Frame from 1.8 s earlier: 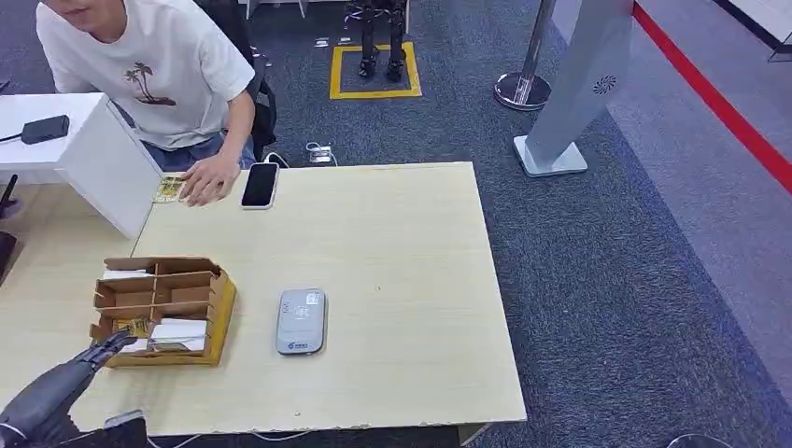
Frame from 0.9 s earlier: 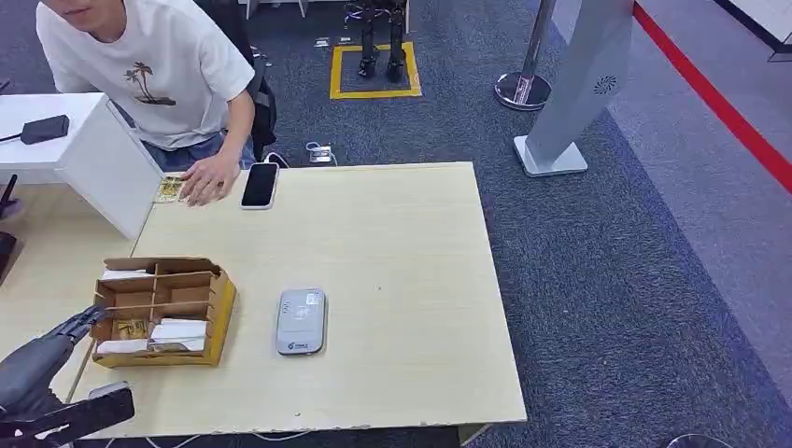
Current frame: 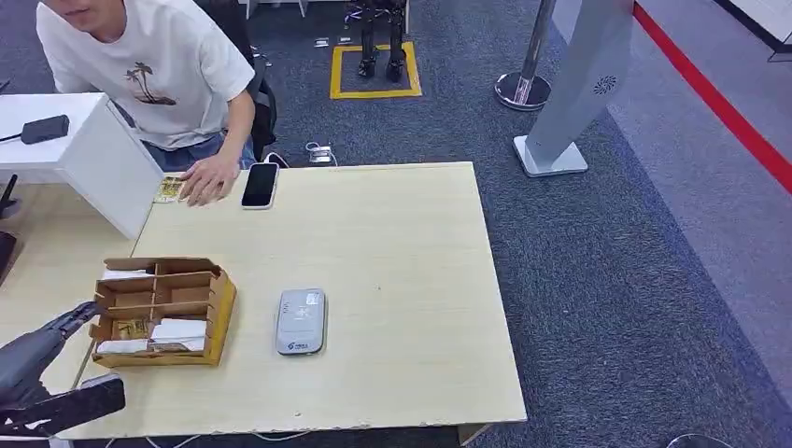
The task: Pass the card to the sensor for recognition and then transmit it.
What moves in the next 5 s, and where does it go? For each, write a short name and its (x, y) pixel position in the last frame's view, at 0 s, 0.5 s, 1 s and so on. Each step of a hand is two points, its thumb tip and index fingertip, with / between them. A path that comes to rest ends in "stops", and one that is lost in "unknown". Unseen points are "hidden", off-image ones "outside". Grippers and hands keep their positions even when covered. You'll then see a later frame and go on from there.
robot hand: (84, 386)/(100, 307) (85, 374)/(98, 300) (91, 365)/(101, 316) (100, 333)/(107, 273) (120, 309)/(130, 247) (119, 305)/(130, 246) (107, 319)/(118, 257) (105, 323)/(117, 260) (132, 309)/(148, 248) (147, 317)/(167, 256) (134, 334)/(145, 274)

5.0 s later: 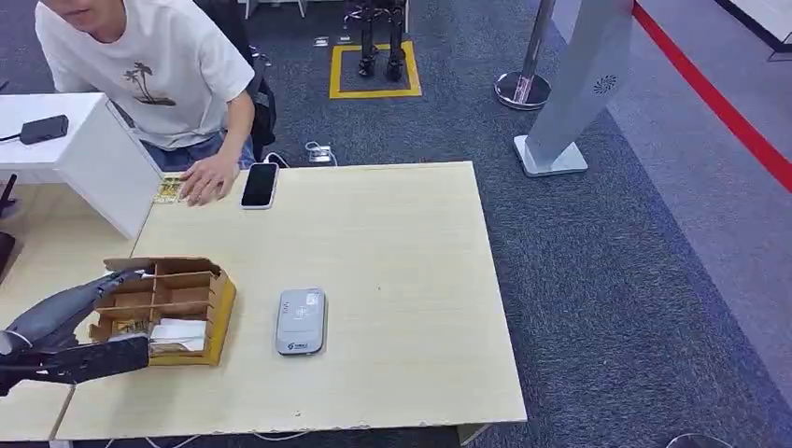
yellow cardboard box with dividers: (163, 312) (163, 312) (163, 312) (163, 312) (164, 312) (170, 323) (169, 335) (164, 343) (158, 348) stops
stack of white cards: (179, 330) (179, 330) (179, 330) (179, 330) (180, 331) (182, 346) (178, 360) (167, 369) (152, 377) stops
robot hand: (134, 334)/(145, 274) (129, 339)/(137, 276) (136, 342)/(148, 276) (144, 358)/(162, 295) (150, 367)/(170, 312) (157, 353)/(165, 329) (162, 351)/(168, 341) (158, 351)/(165, 342) (152, 348)/(158, 338) (150, 345)/(158, 338) (140, 343)/(145, 324)
human hand: (181, 178)/(179, 199) (181, 178)/(179, 199) (181, 178)/(179, 199) (181, 178)/(179, 199) (181, 178)/(179, 199) (180, 173)/(179, 194) (146, 233)/(143, 253) (137, 259)/(135, 279) (137, 261)/(134, 283) (130, 267)/(131, 285) (130, 269)/(132, 286)

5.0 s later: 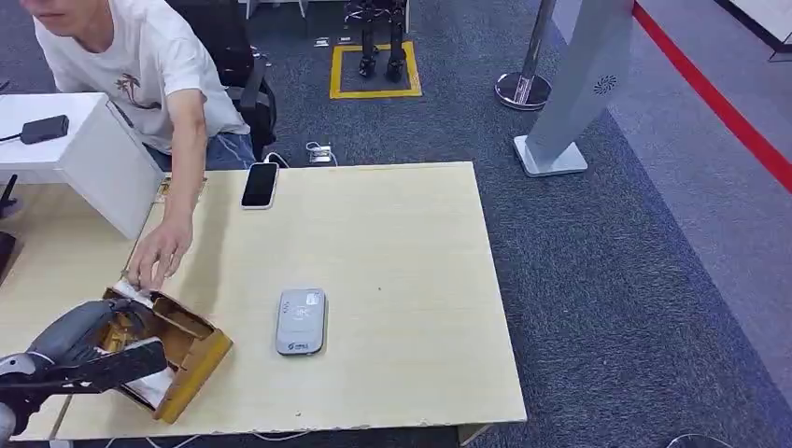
yellow cardboard box with dividers: (158, 348) (163, 325) (169, 303) (167, 295) stops
stack of white cards: (152, 377) (169, 348) (186, 319) (183, 311) (180, 311) stops
robot hand: (140, 343)/(145, 324) (139, 327)/(136, 297) (139, 311)/(128, 269) (143, 306)/(127, 266) (120, 309)/(115, 258) (89, 260)/(97, 206) (92, 210)/(98, 160) (105, 215)/(112, 166) (117, 219)/(126, 173) (121, 226)/(130, 179) (122, 232)/(132, 185)
human hand: (130, 269)/(132, 286) (129, 254)/(131, 271) (128, 239)/(129, 255) (124, 233)/(127, 249) (144, 262)/(146, 285) (151, 300)/(155, 321) (152, 296)/(158, 311) (152, 302)/(155, 317) (151, 308)/(153, 324) (150, 311)/(151, 327) (149, 313)/(150, 330)

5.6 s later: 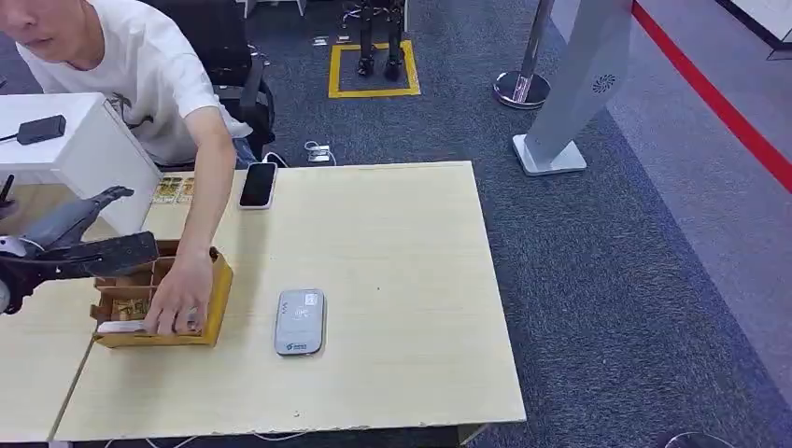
stack of white cards: (177, 314) (177, 314) (167, 262) hidden hidden hidden (173, 223) (173, 223) (173, 223) (176, 221) (181, 218)
robot hand: (123, 240)/(134, 192) (87, 271)/(90, 219) (47, 295)/(52, 234) (158, 197)/(162, 136) (169, 212)/(176, 152) (180, 226)/(190, 168) (178, 231)/(189, 170) (157, 219)/(165, 153) (136, 208)/(142, 137) (126, 223)/(136, 151) (124, 257)/(142, 185)
human hand: (147, 316)/(148, 333) (152, 314)/(152, 334) (146, 251)/(151, 275) (155, 295)/(156, 309) (194, 276)/(201, 287) (233, 256)/(246, 266) (243, 254)/(258, 263) (210, 278)/(218, 291) (177, 301)/(178, 318) (165, 287)/(165, 305) (168, 247)/(169, 264)

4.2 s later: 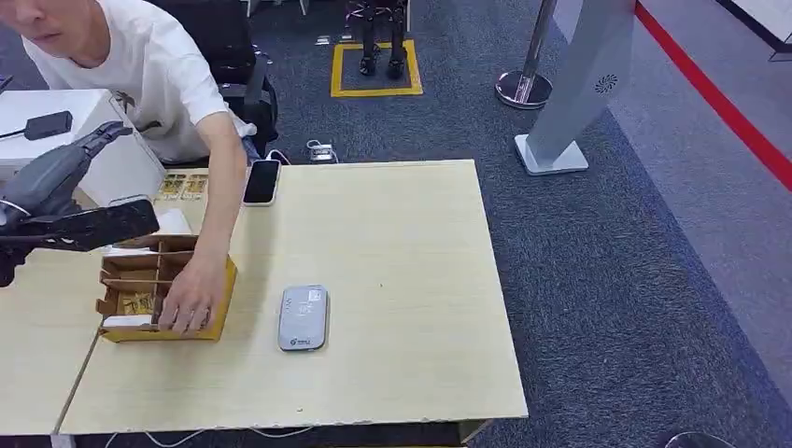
stack of white cards: (173, 223) (178, 220) (183, 217) (184, 231) (184, 261) (188, 271) stops
robot hand: (127, 203)/(132, 130) (125, 237)/(139, 164) (123, 271)/(145, 199) (106, 330)/(131, 250) (81, 399)/(102, 306) (79, 412)/(96, 322) (83, 408)/(90, 324) (73, 394)/(74, 316) (72, 373)/(68, 302) (93, 350)/(90, 285) (111, 336)/(110, 274)
human hand: (163, 311)/(162, 329) (166, 271)/(166, 288) (169, 231)/(171, 247) (166, 221)/(171, 237) (161, 247)/(170, 265) (158, 226)/(165, 244) (144, 151)/(140, 163) (173, 181)/(172, 198) stops

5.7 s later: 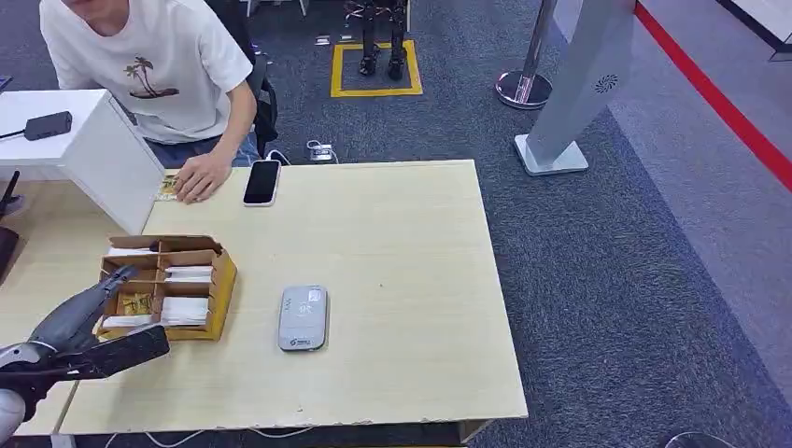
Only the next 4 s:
robot hand: (131, 332)/(137, 271) (126, 330)/(131, 272) (125, 328)/(132, 269) (132, 322)/(141, 260) (139, 317)/(150, 252) (145, 330)/(155, 269) (150, 343)/(158, 284) (149, 350)/(157, 291) (147, 354)/(156, 295)

